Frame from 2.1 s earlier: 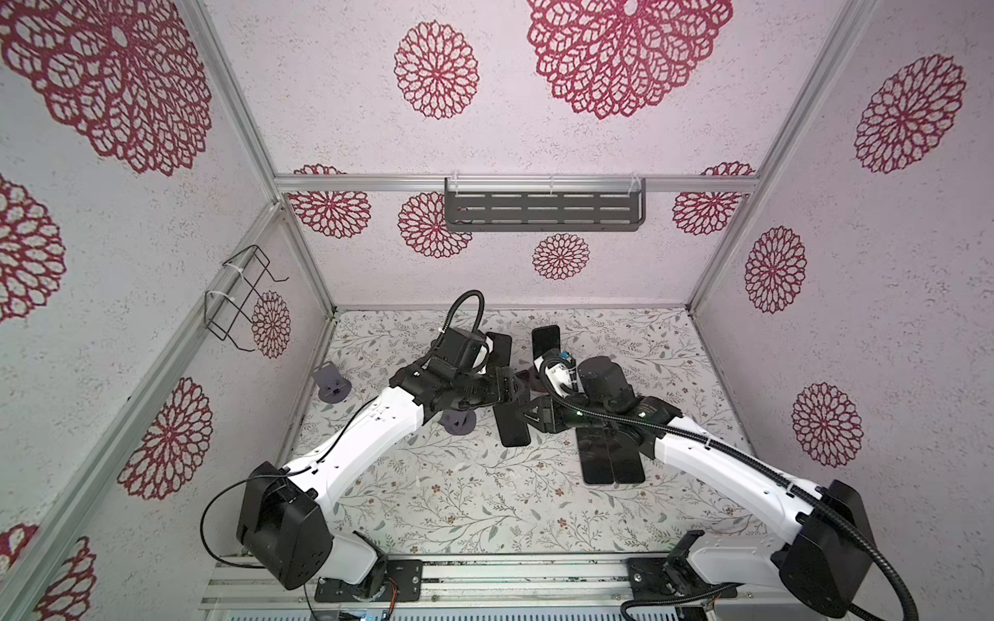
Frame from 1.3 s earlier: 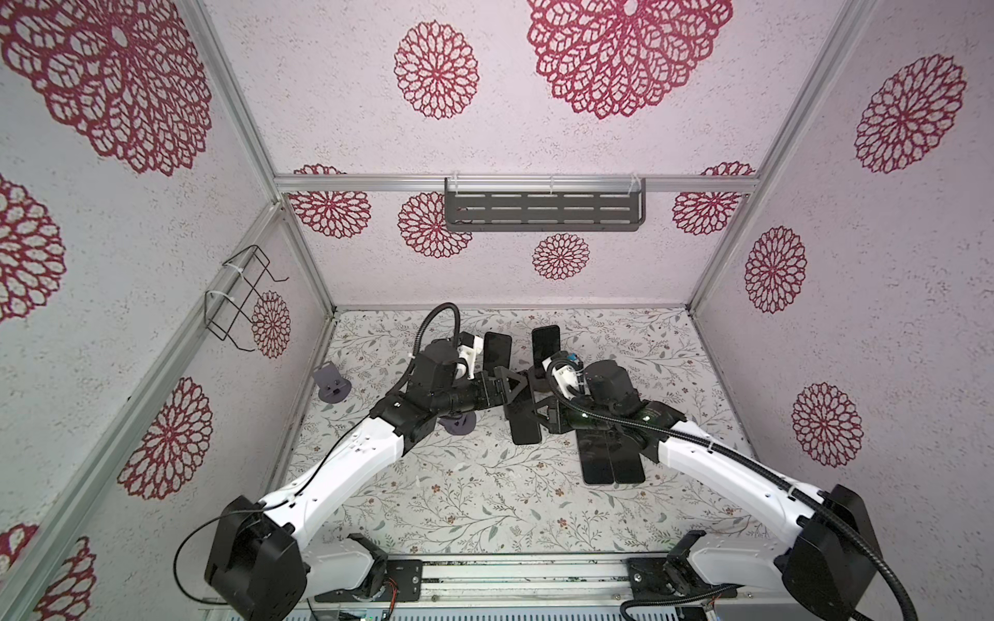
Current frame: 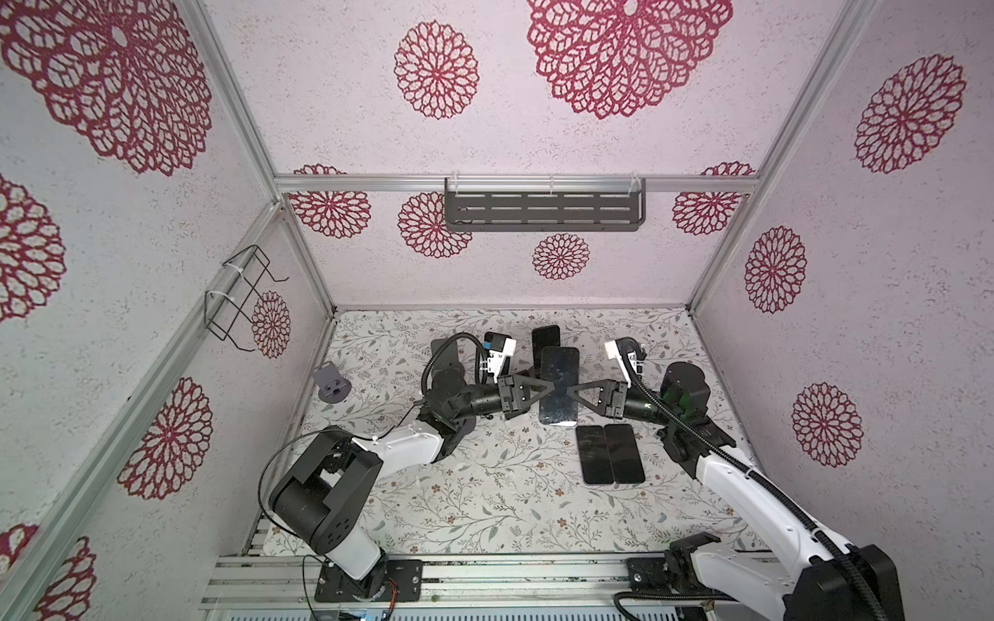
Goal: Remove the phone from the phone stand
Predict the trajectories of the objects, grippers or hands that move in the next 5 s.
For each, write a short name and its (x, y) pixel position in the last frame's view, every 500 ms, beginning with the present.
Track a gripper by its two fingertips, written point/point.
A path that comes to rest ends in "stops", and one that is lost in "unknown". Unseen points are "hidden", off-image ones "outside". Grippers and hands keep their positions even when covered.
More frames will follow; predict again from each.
black phone: (559, 385) (562, 386) (565, 389) (564, 420) (564, 440) (567, 446) (569, 449) stops
robot's left gripper: (553, 388)/(554, 387) (554, 386)/(555, 386) (561, 390)/(564, 389) (562, 423)/(566, 423) (562, 433)/(566, 432) (562, 439)/(566, 438) (566, 446)/(569, 445) (569, 447)/(575, 446) (559, 457)/(579, 453) (552, 462)/(586, 457) (557, 448)/(592, 448)
robot's right gripper: (567, 390)/(567, 390) (579, 383)/(585, 387) (627, 393)/(647, 404) (654, 430)/(672, 438) (656, 450)/(658, 450) (646, 452)/(647, 453) (643, 454)/(644, 454) (642, 452)/(643, 453) (642, 452)/(643, 453) (643, 453)/(644, 454) (646, 445)/(647, 445)

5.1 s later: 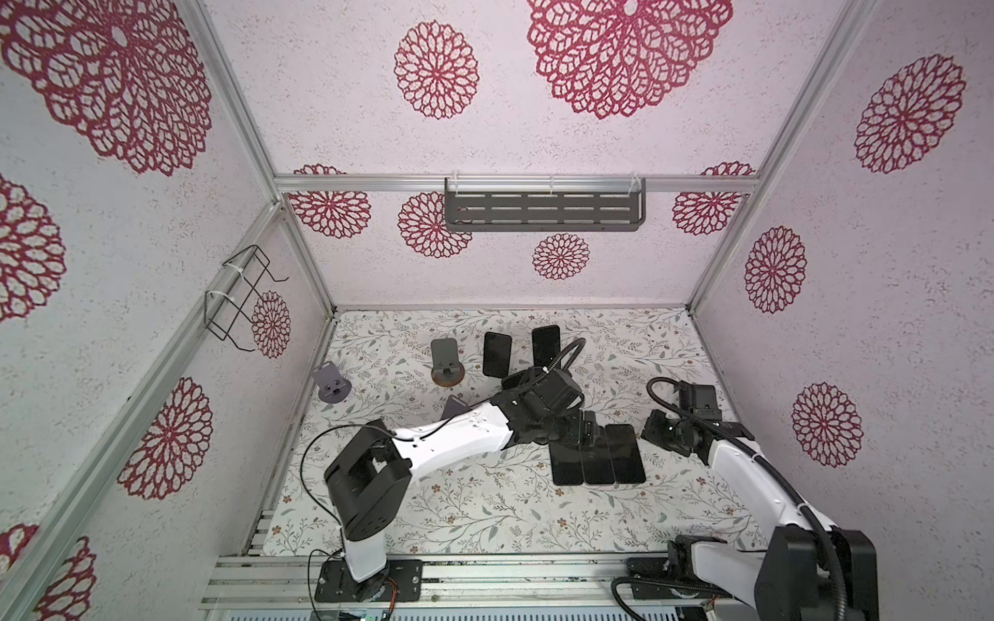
black phone: (545, 351) (545, 351) (545, 351) (545, 351) (545, 351) (546, 351) (548, 349) (560, 353) (584, 378) (593, 398) (592, 401)
robot's left gripper: (563, 431)/(599, 433) (504, 357)/(537, 356) (411, 335)/(445, 326) (407, 347)/(439, 337) (405, 346)/(437, 336) (405, 346)/(437, 335) (405, 346)/(436, 334) (406, 345)/(437, 334) (511, 369)/(534, 370) (561, 381)/(581, 381) (578, 393)/(595, 394)
robot's right gripper: (647, 431)/(648, 431) (627, 401)/(631, 401) (557, 378)/(591, 373) (533, 367)/(568, 361) (533, 363)/(567, 358) (535, 360)/(561, 357) (537, 361)/(562, 358) (545, 357)/(572, 353) (577, 390)/(603, 386) (580, 414)/(603, 410) (580, 410)/(601, 406)

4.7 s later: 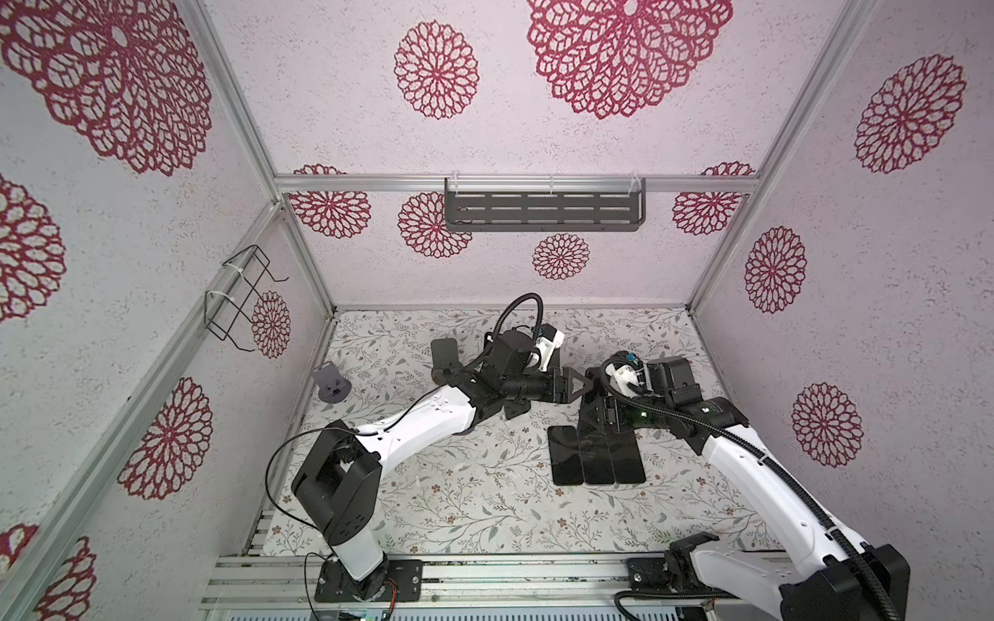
black phone: (592, 402) (592, 401) (589, 401) (567, 417) (545, 434) (533, 446) (536, 448) (540, 452) stops
robot's left gripper: (573, 385)/(593, 386) (582, 396)/(596, 396) (586, 398)/(589, 398) (574, 405)/(577, 405) (539, 427)/(543, 427) (530, 442)/(534, 442) (533, 442)/(537, 441) (537, 446)/(542, 445) (534, 449)/(544, 447) (529, 451)/(548, 447) (525, 455)/(553, 451)
robot's right gripper: (581, 413)/(603, 409) (580, 412)/(601, 408) (578, 413)/(601, 410) (617, 418)/(647, 422) (651, 444)/(652, 444) stops

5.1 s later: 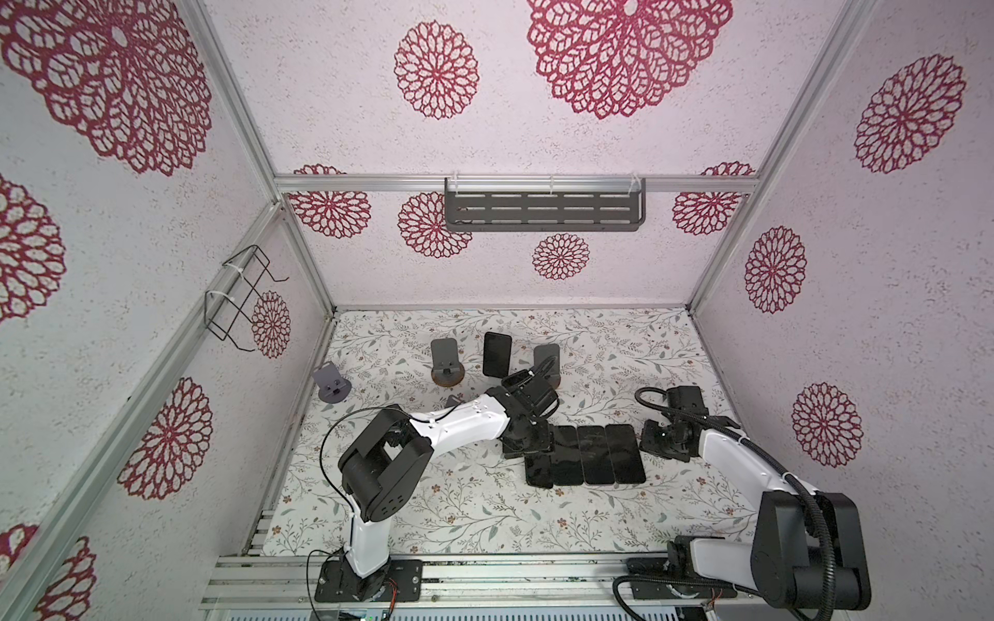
black phone: (516, 394) (516, 394) (516, 394) (516, 394) (516, 394) (516, 394) (517, 393) (518, 390) (526, 387) (539, 391) (543, 402)
robot's left gripper: (525, 455)/(553, 452) (523, 457)/(557, 454) (523, 455)/(556, 454) (520, 417)/(552, 421) (476, 386)/(502, 390) (490, 384)/(516, 395) (503, 384)/(518, 390) (510, 380)/(513, 381) (509, 372)/(512, 373) (529, 379)/(531, 380) (534, 384)/(536, 385)
robot's right gripper: (647, 445)/(649, 445) (647, 444)/(649, 445) (648, 443)/(649, 444) (646, 432)/(650, 434) (633, 428)/(639, 430) (631, 432)/(638, 434) (632, 435)/(639, 437) (633, 435)/(639, 437) (621, 424)/(627, 425) (569, 404)/(575, 401) (548, 397)/(548, 395)

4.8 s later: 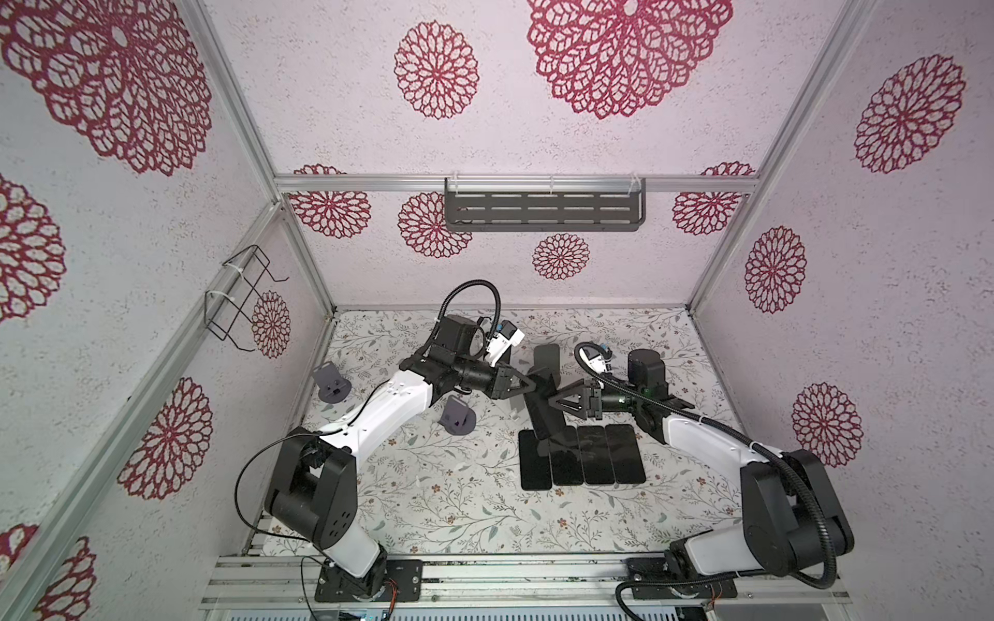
black phone: (544, 407) (543, 396) (542, 387) (538, 385) (513, 397) (504, 417) (501, 437) (502, 451) (508, 454) stops
robot's left gripper: (532, 385)/(534, 386) (534, 376)/(537, 379) (532, 386)/(541, 392) (541, 385)/(542, 385) (515, 391)/(517, 392) (485, 429)/(489, 428) (496, 447)/(500, 447) (503, 451)/(507, 451) (507, 456)/(511, 455) stops
robot's right gripper: (550, 401)/(551, 396) (547, 392)/(546, 391) (547, 378)/(546, 377) (550, 374)/(544, 371) (562, 347)/(573, 344) (631, 412)/(638, 414) (648, 449)/(650, 450) (650, 459)/(651, 459) (650, 456)/(651, 457) stops

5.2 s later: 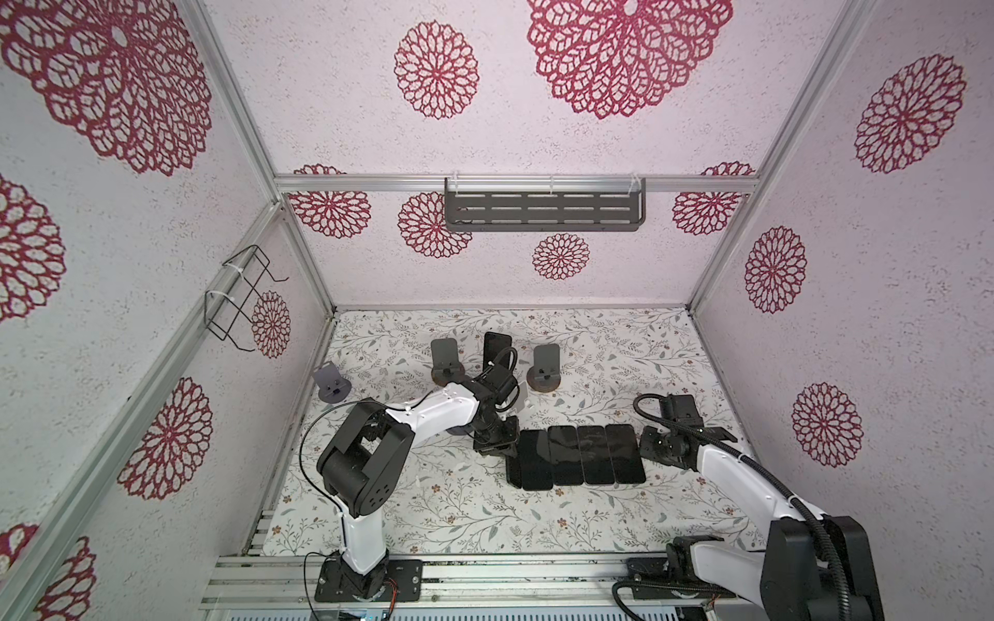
black phone: (497, 354) (497, 354) (497, 354) (497, 354) (497, 354) (497, 354) (499, 356) (499, 356) (497, 355) (492, 359) (492, 381)
robot's left gripper: (512, 456)/(515, 455) (505, 457)/(521, 454) (491, 462)/(519, 459) (489, 458)/(519, 456) (457, 370)/(482, 369) (465, 328)/(500, 336) (478, 336)/(511, 345) (482, 341)/(513, 349) (486, 343)/(511, 350) (481, 325)/(509, 330) (480, 388)/(504, 385)
robot's right gripper: (650, 449)/(652, 450) (651, 448)/(652, 449) (651, 448)/(652, 449) (650, 447)/(652, 447) (636, 437)/(642, 438) (631, 432)/(647, 436) (632, 435)/(654, 442) (632, 436)/(655, 442) (633, 435)/(656, 442) (599, 416)/(614, 418) (515, 408)/(528, 402)

